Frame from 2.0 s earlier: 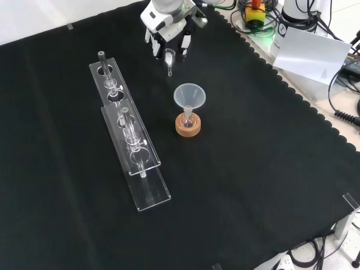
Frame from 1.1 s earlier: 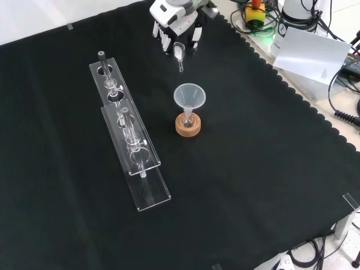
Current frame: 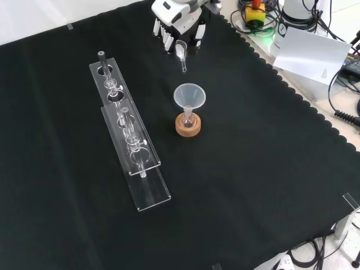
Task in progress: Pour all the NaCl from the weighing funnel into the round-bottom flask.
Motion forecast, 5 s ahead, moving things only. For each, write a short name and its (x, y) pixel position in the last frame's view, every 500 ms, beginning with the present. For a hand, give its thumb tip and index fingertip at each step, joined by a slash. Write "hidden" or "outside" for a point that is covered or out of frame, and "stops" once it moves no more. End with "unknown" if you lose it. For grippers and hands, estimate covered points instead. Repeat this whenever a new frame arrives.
clear glass weighing funnel: (182, 54) (186, 59) (190, 62) (190, 63) (187, 63) (183, 61) (188, 67) (188, 68) (188, 69) stops
white five-fingered robot hand: (196, 50)/(170, 52) (200, 55)/(175, 58) (204, 58)/(179, 62) (204, 59)/(179, 64) (201, 59)/(177, 64) (197, 57)/(173, 61) (201, 62)/(177, 68) (201, 63)/(177, 69) (201, 63)/(177, 70) stops

